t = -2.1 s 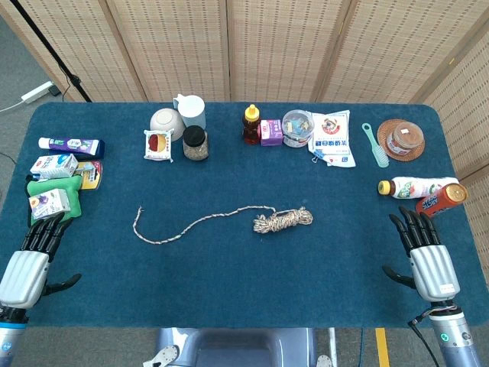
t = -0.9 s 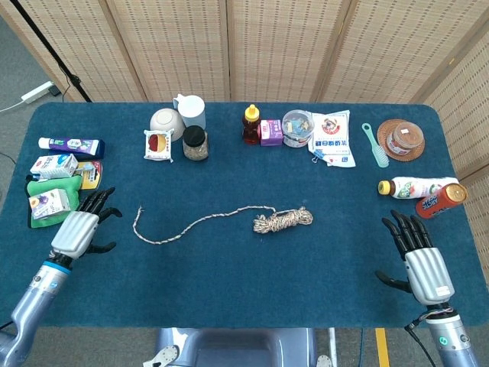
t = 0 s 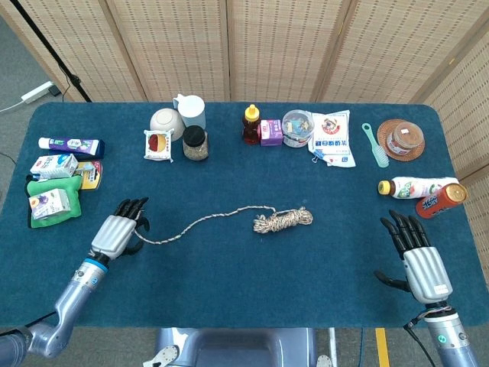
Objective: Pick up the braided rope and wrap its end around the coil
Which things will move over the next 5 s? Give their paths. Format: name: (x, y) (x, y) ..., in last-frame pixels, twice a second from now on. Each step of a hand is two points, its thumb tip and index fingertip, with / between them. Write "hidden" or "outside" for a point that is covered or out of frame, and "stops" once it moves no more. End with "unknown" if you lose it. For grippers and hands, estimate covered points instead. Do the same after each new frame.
small black packet: hidden hidden hidden hidden hidden (462, 291) (455, 288) (454, 289) (459, 297) (475, 325) hidden
left robot hand: (142, 241)/(147, 229) (144, 240)/(148, 232) (145, 240)/(148, 233) (146, 240)/(148, 234) (146, 239)/(148, 234) (144, 236)/(147, 231) (141, 230)/(143, 226) (136, 229)/(138, 226) (133, 228)/(135, 226) (135, 224)/(137, 221) (139, 218)/(141, 215)
right robot hand: (374, 272)/(381, 219) (374, 272)/(381, 218) (374, 272)/(381, 218) (374, 273)/(380, 219) (374, 273)/(380, 219) (374, 274)/(379, 220) (371, 275)/(375, 222) (370, 276)/(373, 223) (366, 278)/(368, 224) (341, 279)/(331, 226) (309, 267)/(291, 215)
human hand on the left: outside outside outside outside outside outside (468, 285)/(454, 283) (471, 304)/(465, 309) outside outside outside
human hand on the right: outside outside outside outside outside (453, 263)/(448, 260) (476, 232)/(470, 235) (458, 268)/(434, 251) (463, 313)/(447, 280) (487, 319)/(482, 309) outside

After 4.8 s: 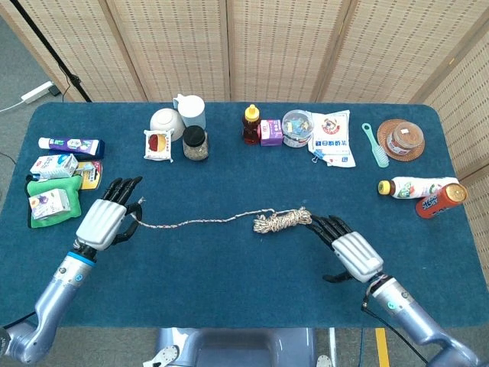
coiled braided rope: (254, 219) (255, 219) (256, 219) (256, 218) (252, 215) (249, 212) (247, 216) (244, 213) (248, 198) (247, 203) (244, 213)
left robot hand: (138, 221)/(139, 218) (141, 216)/(144, 213) (145, 215)/(147, 211) (144, 212)/(146, 209) (141, 210)/(143, 207) (138, 208)/(140, 205) (151, 203)/(154, 200) (172, 215)/(175, 212) (183, 236)/(186, 232) (206, 237)/(209, 233) (226, 214)/(229, 210)
right robot hand: (323, 277)/(306, 224) (292, 255)/(274, 206) (286, 242)/(271, 203) (286, 229)/(275, 200) (281, 222)/(275, 208) (279, 219)/(274, 206) (271, 226)/(266, 212) (257, 220)/(253, 204) (263, 196)/(263, 182) (258, 204)/(256, 189) (253, 219)/(250, 204)

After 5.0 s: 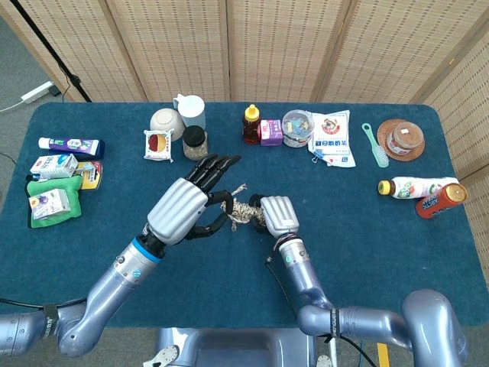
coiled braided rope: (244, 213) (238, 219) (236, 234) (234, 241) (234, 232) (238, 209) (248, 179) (260, 159) (270, 148) (275, 152) (271, 170)
left robot hand: (226, 214)/(229, 210) (231, 183)/(234, 180) (229, 161)/(231, 157) (220, 151)/(223, 147) (209, 161)/(211, 157) (204, 179)/(206, 175) (192, 188)/(195, 185) (188, 194)/(191, 190) (189, 197)/(192, 193) (190, 197)/(194, 193) (183, 195)/(186, 191)
right robot hand: (253, 219)/(250, 204) (247, 236)/(242, 222) (245, 254)/(239, 238) (244, 262)/(237, 245) (243, 252)/(238, 232) (243, 215)/(242, 198) (256, 182)/(257, 167) (272, 159)/(275, 145) (287, 146)/(289, 132) (291, 149)/(293, 135) (287, 171)/(289, 157)

